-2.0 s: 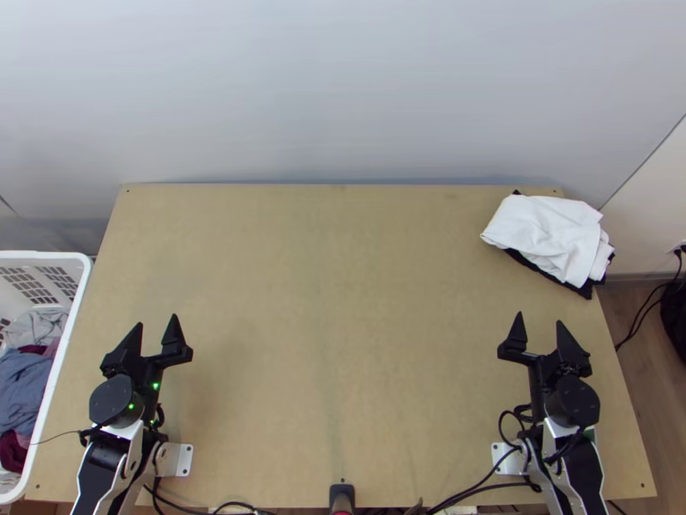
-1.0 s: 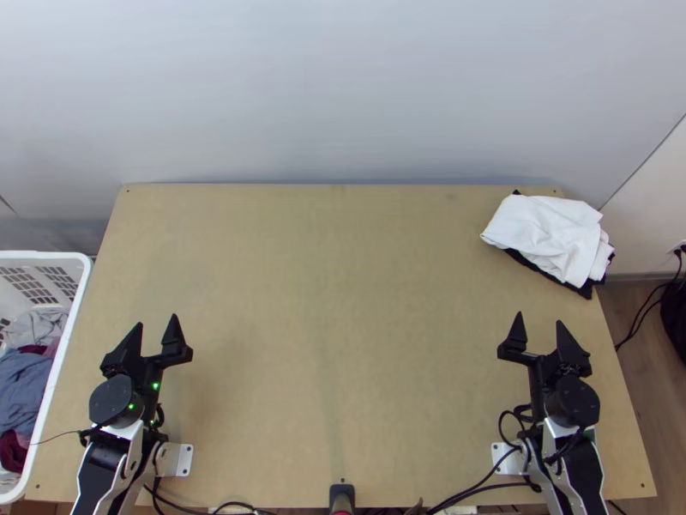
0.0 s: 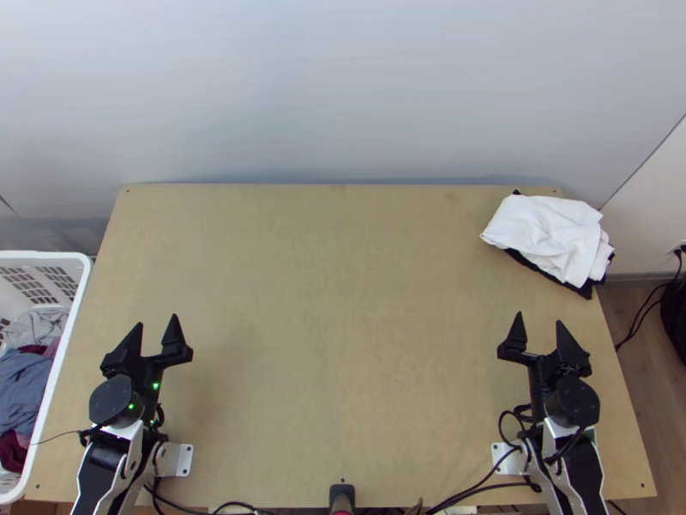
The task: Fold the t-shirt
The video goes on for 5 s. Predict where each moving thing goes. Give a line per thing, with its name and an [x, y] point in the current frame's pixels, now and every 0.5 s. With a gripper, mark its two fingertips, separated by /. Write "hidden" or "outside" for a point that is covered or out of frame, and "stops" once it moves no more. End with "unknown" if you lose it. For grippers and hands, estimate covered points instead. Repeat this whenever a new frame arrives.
blue t-shirt: [19, 391] [19, 391] [19, 391] [19, 391] [19, 391] [19, 390] [19, 389] [20, 377] [21, 349] [65, 293] [146, 275]
robot's left gripper: [149, 326]/[184, 318] [135, 330]/[171, 317] [71, 293]/[116, 275] outside/[14, 275] outside outside/[2, 384] [7, 412]/[17, 396] outside outside [51, 181]/[51, 181] [264, 238]/[264, 238]
robot's right gripper: [517, 311]/[559, 321] [543, 298]/[591, 311] [553, 262]/[607, 274] [552, 246]/[610, 256] [544, 250]/[601, 258] [544, 258]/[601, 266] [546, 260]/[603, 268] [548, 260]/[604, 268] [554, 252]/[612, 261] [564, 253]/[623, 263] [575, 255]/[634, 268]

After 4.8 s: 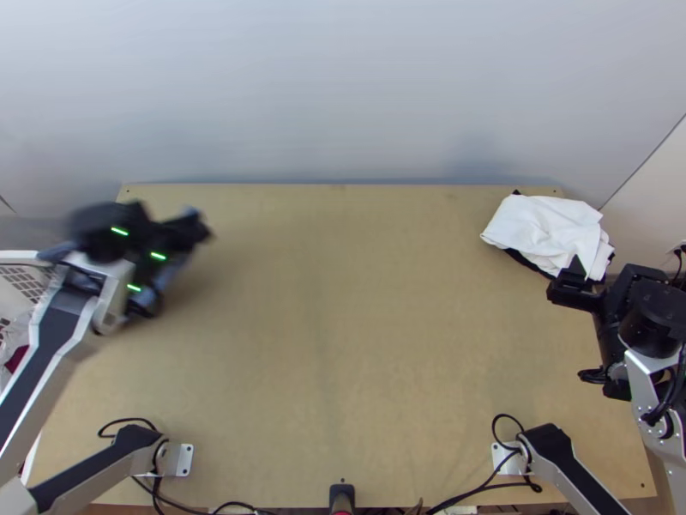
blue t-shirt: [123, 266] [180, 288] [241, 301] [302, 315] [327, 321] stops
robot's left gripper: [196, 212]/[196, 212] [338, 262]/[338, 262] [469, 303]/[469, 303] [464, 315]/[505, 342] [335, 281]/[378, 303] [219, 285]/[261, 290] [183, 312]/[224, 307] [226, 306]/[262, 305] [252, 306]/[280, 308] [259, 292]/[259, 292] [241, 295]/[241, 295]
robot's right gripper: [570, 253]/[630, 264] [583, 257]/[642, 272] [602, 257]/[662, 276] [608, 267]/[667, 289] [544, 268]/[597, 275] [452, 281]/[498, 276] [390, 283]/[430, 282] [380, 286]/[420, 285] [392, 280]/[431, 280] [386, 289]/[425, 286] [346, 331]/[382, 318]

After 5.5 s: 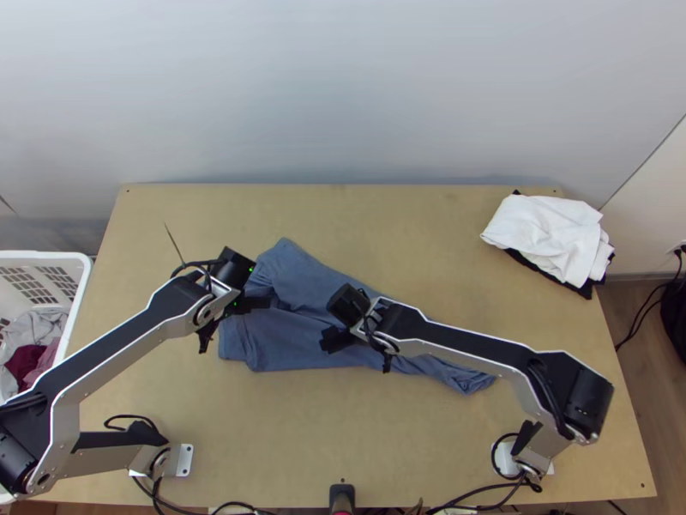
blue t-shirt: [327, 321] [327, 321] [330, 319] [339, 312] [350, 305] [359, 299] [359, 300] [359, 301] [359, 303] [353, 303] [345, 302]
robot's left gripper: [233, 300]/[233, 300] [231, 305]/[231, 305] [229, 309]/[229, 309] [203, 283]/[203, 283] [212, 331]/[212, 331] [224, 382]/[229, 384] [214, 311]/[239, 310] [238, 303]/[261, 303] [245, 304]/[257, 305] [243, 295]/[243, 295] [220, 280]/[220, 280]
robot's right gripper: [329, 334]/[361, 322] [341, 315]/[353, 312] [354, 304]/[356, 304] [389, 247]/[390, 247] [449, 209]/[450, 209] [468, 201]/[488, 209] [463, 190]/[498, 207] [468, 222]/[507, 237] [470, 259]/[511, 272] [456, 327]/[494, 332] [442, 362]/[478, 360]

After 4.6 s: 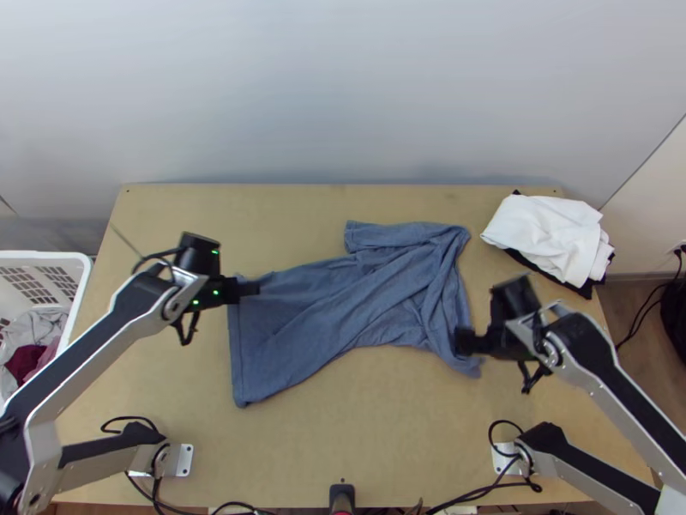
blue t-shirt: [352, 304] [343, 301] [326, 284] [330, 283] [330, 283] [330, 283] [330, 283] [330, 283] [330, 282] [329, 275] [323, 254]
robot's left gripper: [239, 290]/[239, 290] [216, 275]/[216, 275] [199, 216]/[199, 216] [196, 202]/[227, 193] [190, 282]/[225, 281] [190, 313]/[224, 315] [191, 311]/[222, 312] [211, 305]/[211, 305] [203, 294]/[203, 294] [193, 272]/[193, 272] [158, 223]/[158, 223]
robot's right gripper: [452, 341]/[490, 344] [442, 361]/[477, 360] [441, 353]/[476, 352] [436, 336]/[471, 335] [432, 342]/[467, 339] [433, 349]/[468, 347] [434, 353]/[469, 351] [435, 354]/[470, 353] [432, 350]/[461, 349] [441, 324]/[442, 324] [469, 253]/[469, 253]

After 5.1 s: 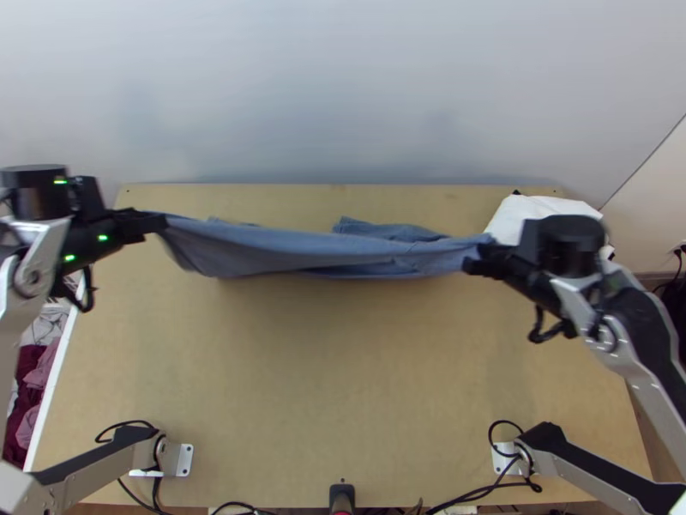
blue t-shirt: [322, 250] [311, 245] [313, 209] [327, 191] [340, 271] [343, 298] [339, 289] stops
robot's left gripper: [149, 217]/[149, 217] [96, 173]/[96, 173] [16, 105]/[16, 105] outside [18, 185]/[18, 185] [164, 215]/[164, 215] [193, 210]/[193, 210] [202, 197]/[202, 197] [198, 202]/[221, 191] [203, 216]/[229, 205] [211, 230]/[235, 220]
robot's right gripper: [477, 244]/[477, 244] [533, 204]/[534, 204] [608, 146]/[608, 146] outside outside [513, 211]/[513, 211] [474, 192]/[474, 192] [460, 188]/[460, 188] [440, 180]/[462, 191] [440, 178]/[473, 195] [443, 184]/[476, 201]

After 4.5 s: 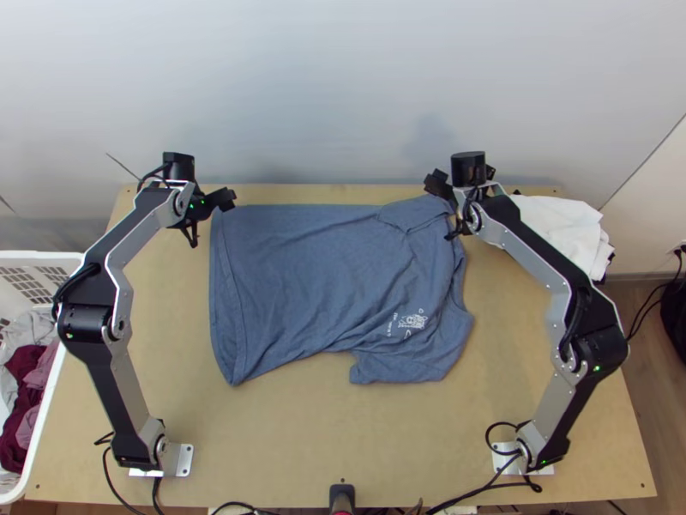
blue t-shirt: [336, 285] [336, 285] [336, 285] [336, 285] [336, 285] [336, 285] [336, 285] [342, 271] [333, 224] [336, 139] [340, 158]
robot's left gripper: [203, 216]/[229, 205] [211, 230]/[235, 220] [213, 233]/[232, 227] [221, 231]/[224, 230] [219, 225]/[219, 225] [216, 222]/[216, 222] [212, 217]/[212, 217] [205, 197]/[205, 197] [165, 136]/[165, 136] [59, 57]/[59, 57] outside
robot's right gripper: [440, 178]/[473, 195] [443, 184]/[476, 201] [443, 189]/[477, 206] [432, 196]/[466, 211] [399, 209]/[430, 221] [384, 217]/[412, 229] [398, 216]/[400, 217] [421, 176]/[421, 176] [457, 128]/[458, 128] [556, 59]/[557, 60] outside

